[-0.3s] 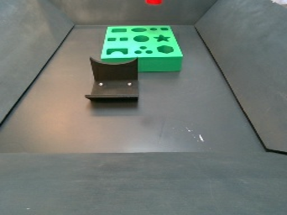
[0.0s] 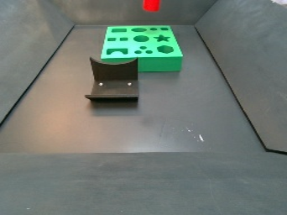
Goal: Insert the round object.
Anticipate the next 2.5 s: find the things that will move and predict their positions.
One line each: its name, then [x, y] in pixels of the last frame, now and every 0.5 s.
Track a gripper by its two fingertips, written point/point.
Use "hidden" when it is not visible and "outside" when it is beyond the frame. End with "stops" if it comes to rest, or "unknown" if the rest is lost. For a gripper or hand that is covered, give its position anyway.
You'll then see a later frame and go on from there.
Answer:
red cylinder peg: [152, 5] [147, 14] [144, 20] stops
robot gripper: outside outside outside [134, 1]/[153, 4] [134, 6]/[154, 9] [135, 10]/[154, 12]

